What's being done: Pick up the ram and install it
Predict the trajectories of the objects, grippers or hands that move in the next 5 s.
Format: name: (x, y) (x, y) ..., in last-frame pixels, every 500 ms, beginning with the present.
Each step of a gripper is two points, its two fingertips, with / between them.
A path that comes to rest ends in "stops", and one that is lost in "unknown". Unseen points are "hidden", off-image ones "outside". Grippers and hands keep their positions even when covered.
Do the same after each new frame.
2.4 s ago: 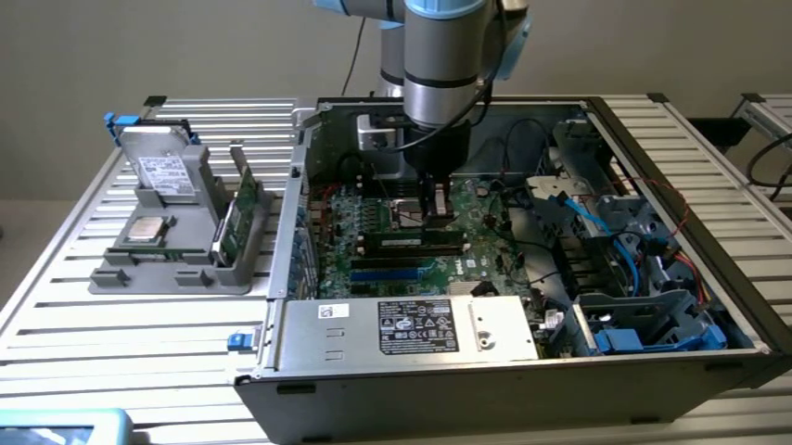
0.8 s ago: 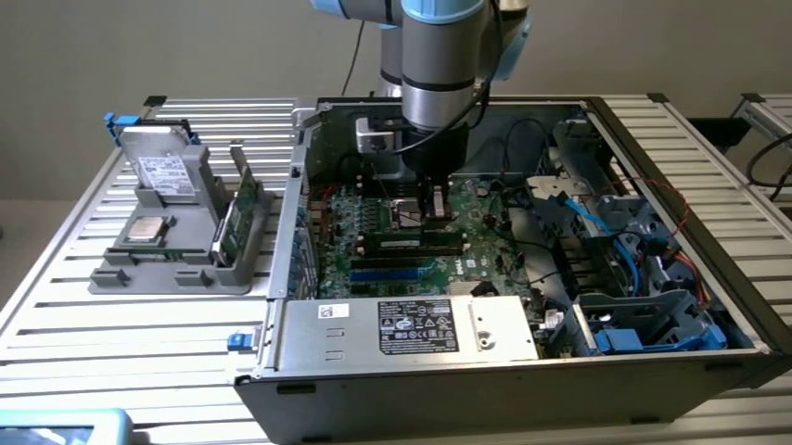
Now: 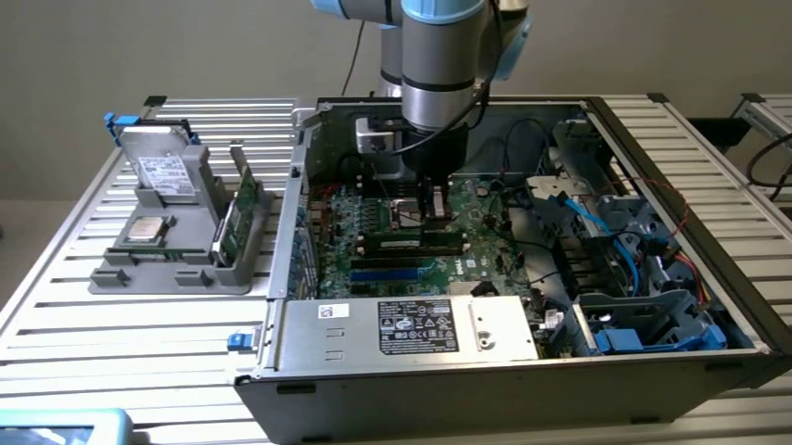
gripper: (427, 239)/(427, 241) (426, 235)/(428, 243) (429, 231)/(431, 240) (436, 227)/(438, 236) (442, 225)/(445, 234) (442, 225)/(445, 234) (443, 225)/(445, 234) (444, 229)/(444, 230) stops

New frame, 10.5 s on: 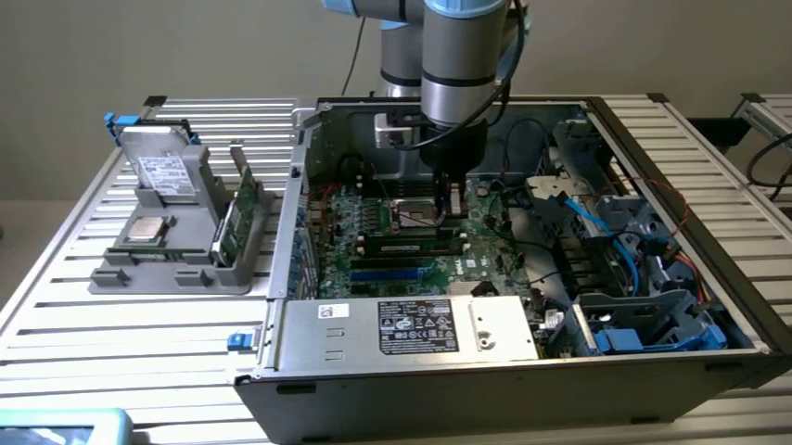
gripper: (443, 238)/(443, 238) (443, 238)/(443, 239) (443, 239)/(443, 239) (443, 239)/(443, 240) (443, 239)/(443, 240) (440, 232)/(440, 232) (430, 232)/(430, 232) (415, 233)/(415, 233) (410, 234)/(410, 234) (405, 234)/(405, 235) (400, 235)/(400, 235)

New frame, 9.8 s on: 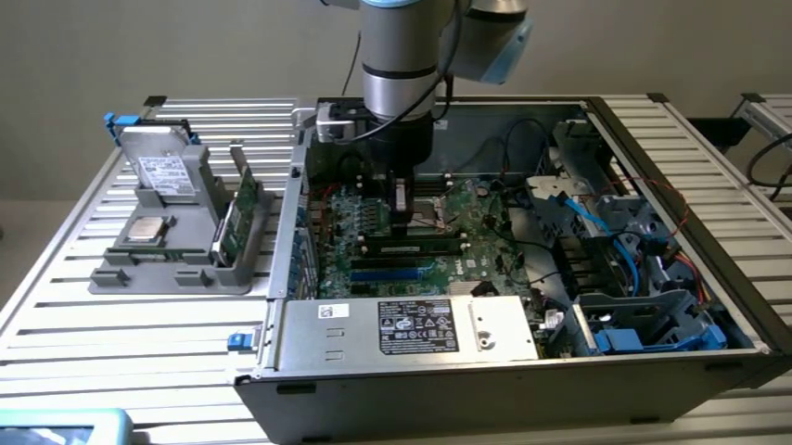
gripper: (398, 235)/(398, 235) (405, 232)/(405, 233) (408, 232)/(408, 232) stops

